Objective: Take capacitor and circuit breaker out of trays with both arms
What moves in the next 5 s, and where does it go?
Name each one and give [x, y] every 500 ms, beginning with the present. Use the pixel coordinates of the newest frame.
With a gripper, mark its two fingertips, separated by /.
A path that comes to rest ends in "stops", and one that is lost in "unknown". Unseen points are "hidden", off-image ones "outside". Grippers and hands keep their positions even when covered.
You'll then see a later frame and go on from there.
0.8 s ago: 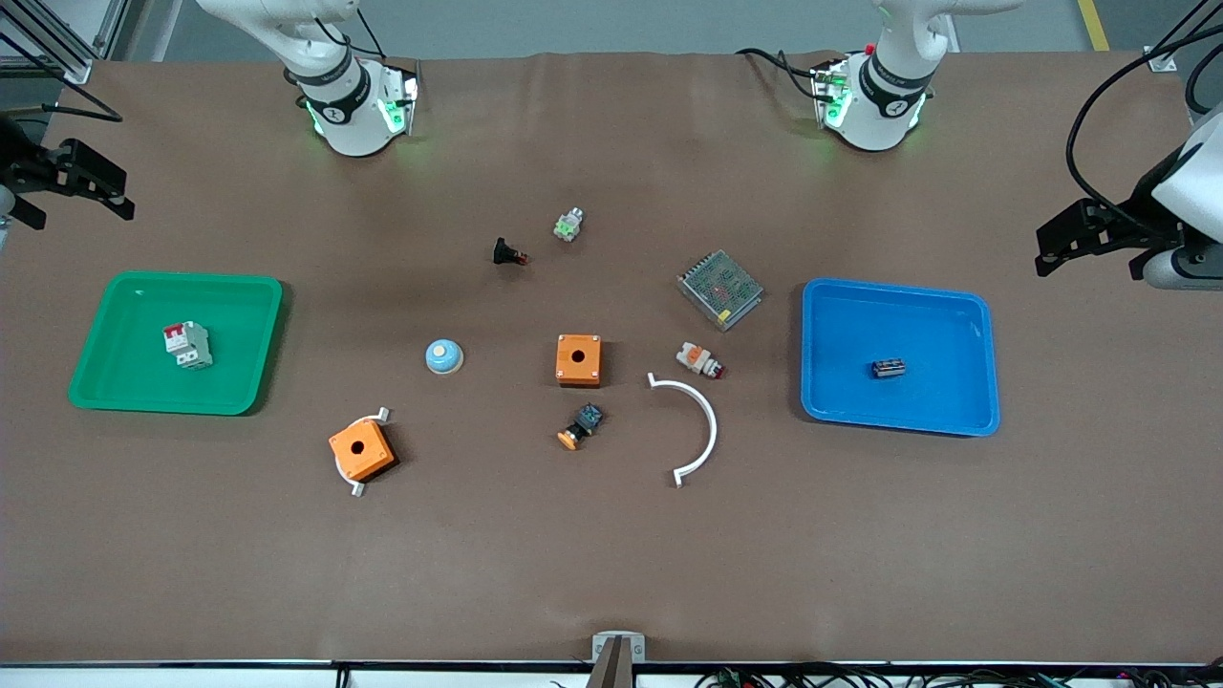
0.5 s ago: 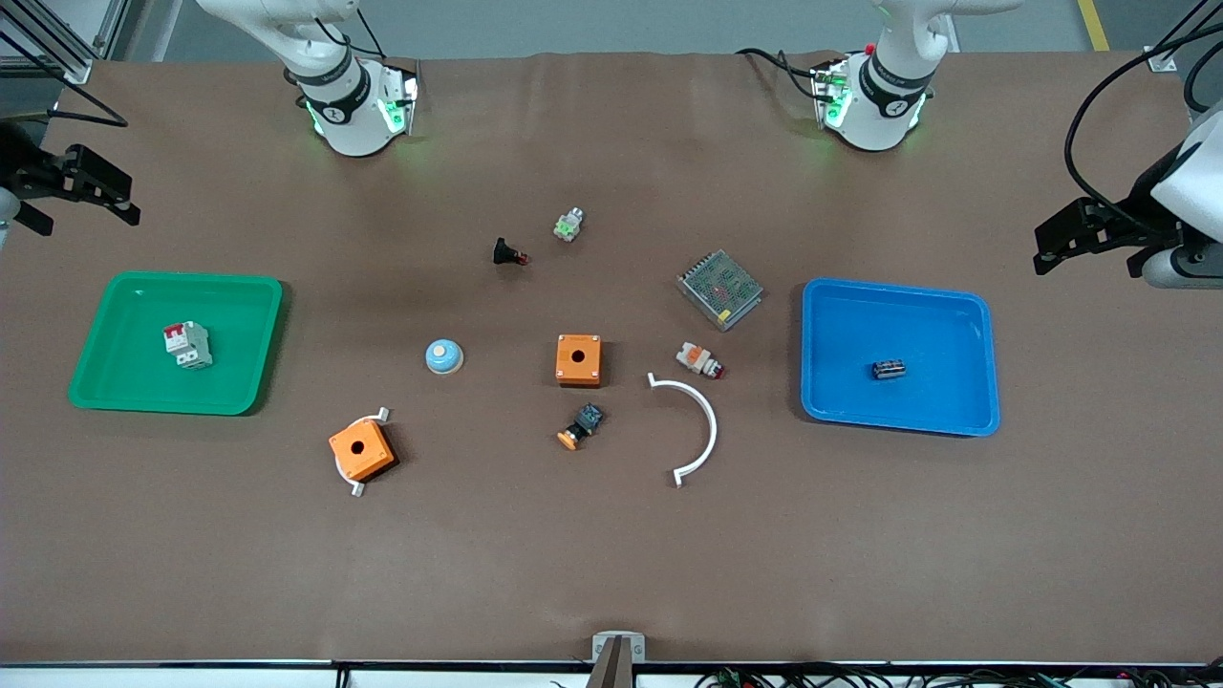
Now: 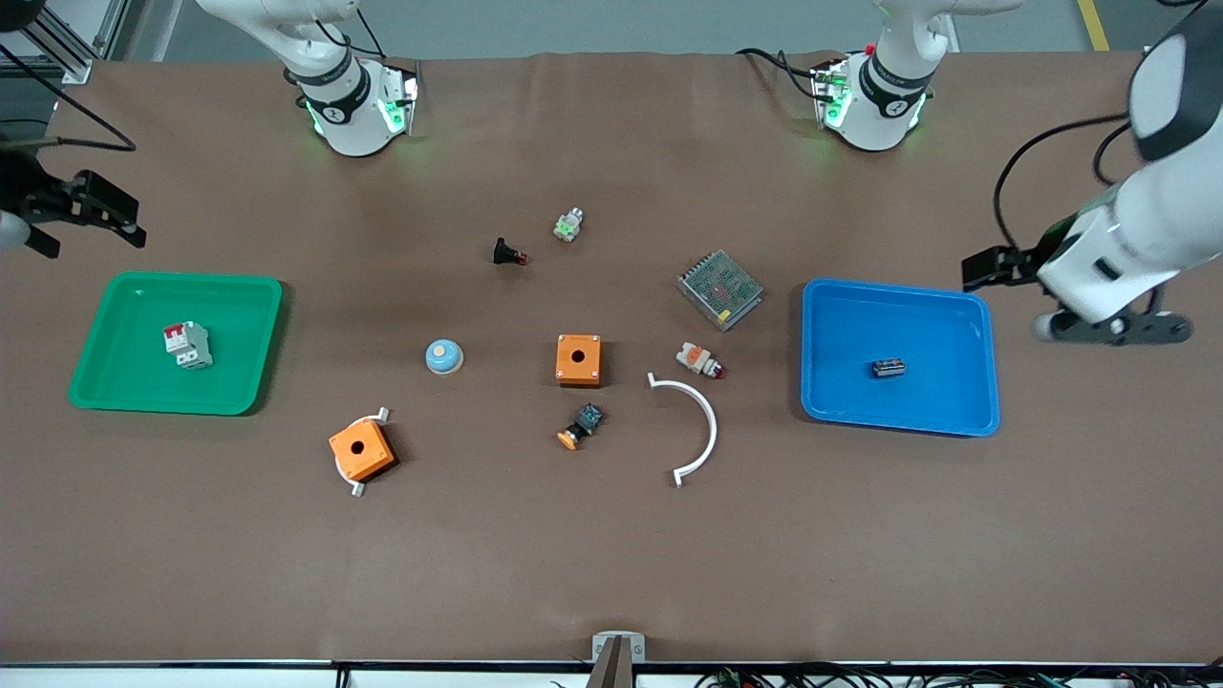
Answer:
white and red circuit breaker: [187, 344] [187, 344] [187, 344] [187, 344] [186, 343] [182, 343] [227, 351] [366, 355] [480, 356] [502, 353] [504, 352]
black cylindrical capacitor: [889, 369] [889, 369] [889, 369] [889, 369] [889, 374] [869, 396] [760, 415] [688, 415] [641, 420] [643, 432] [645, 439]
robot's left gripper: [966, 286]/[1039, 288] [893, 338]/[950, 340] [864, 366]/[915, 367] [861, 368]/[910, 370] [871, 368]/[899, 369] [857, 406]/[887, 403] [736, 422]/[765, 414] [651, 420]/[678, 410] [629, 428]/[655, 420] [627, 437]/[657, 427] [657, 460]/[695, 445]
robot's right gripper: [61, 251]/[140, 241] [92, 314]/[163, 305] [127, 353]/[180, 335] [150, 349]/[195, 333] [171, 352]/[201, 341] [169, 345]/[189, 337] [208, 361]/[231, 355] [367, 359]/[390, 358] [477, 354]/[499, 353] [489, 355]/[516, 352] [421, 344]/[477, 342]

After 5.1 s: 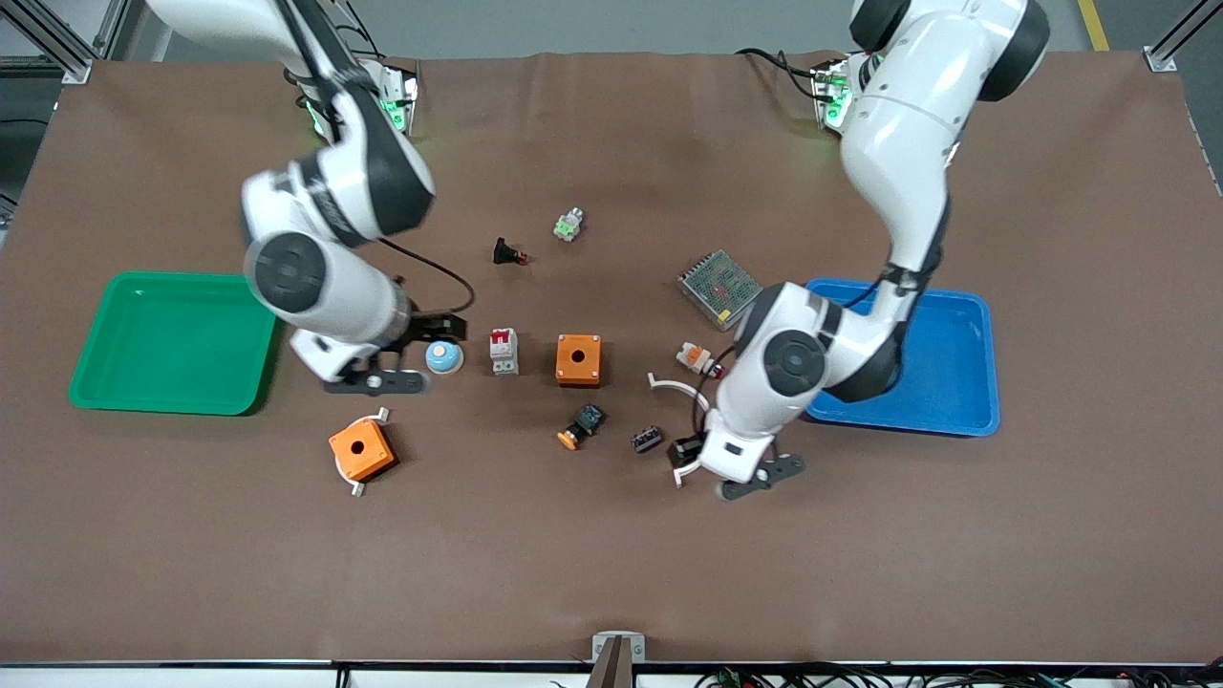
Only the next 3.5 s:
robot's left gripper: [679, 461]/[719, 446] [792, 433]/[843, 421] [941, 364]/[1009, 358] [1017, 285]/[1097, 286] [1021, 271]/[1102, 274] [1023, 271]/[1105, 274] [1034, 271]/[1117, 273] [1042, 275]/[1127, 277]
robot's right gripper: [396, 338]/[455, 337] [249, 303]/[315, 303] [104, 262]/[176, 260] [68, 228]/[143, 227] [71, 236]/[146, 233] [64, 232]/[141, 229] [60, 230]/[138, 226] [59, 223]/[138, 214]

